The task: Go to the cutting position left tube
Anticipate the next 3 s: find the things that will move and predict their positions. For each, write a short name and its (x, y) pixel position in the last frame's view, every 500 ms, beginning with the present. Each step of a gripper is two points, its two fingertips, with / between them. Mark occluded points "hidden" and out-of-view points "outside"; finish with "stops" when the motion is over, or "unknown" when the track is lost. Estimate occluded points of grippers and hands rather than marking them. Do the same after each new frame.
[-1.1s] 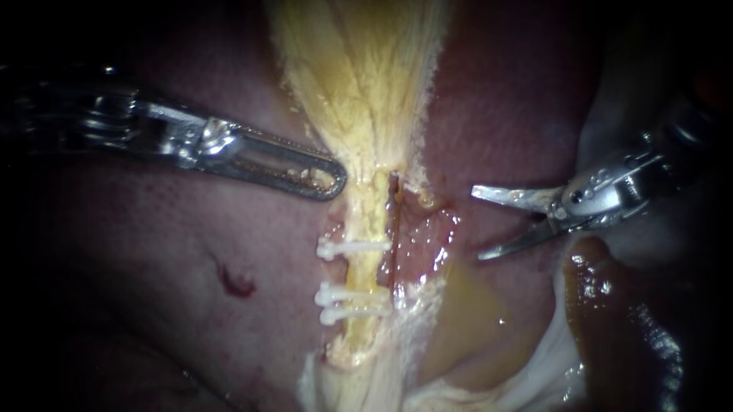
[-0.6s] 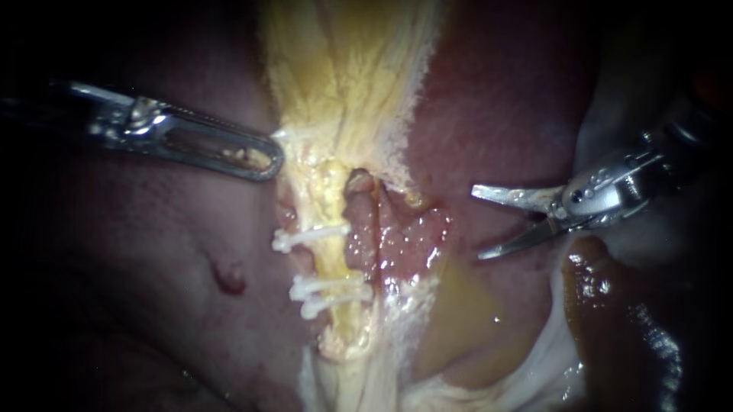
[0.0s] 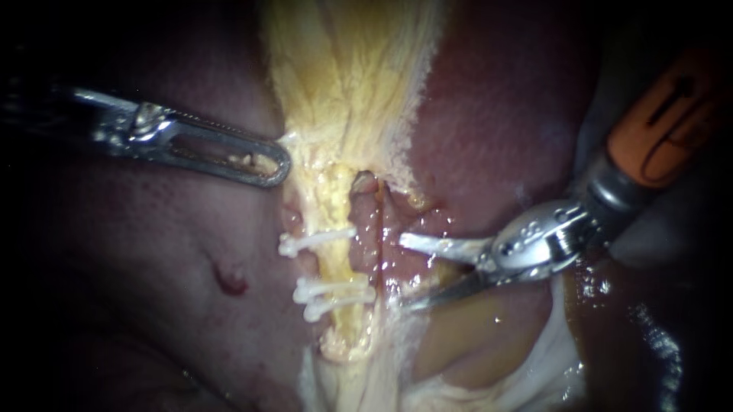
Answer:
right gripper (scissors): (402, 239)/(403, 308) (360, 247)/(361, 311) (355, 242)/(348, 301) (353, 252)/(345, 307) (345, 264)/(334, 316) (315, 265)/(298, 315) (297, 262)/(274, 311)

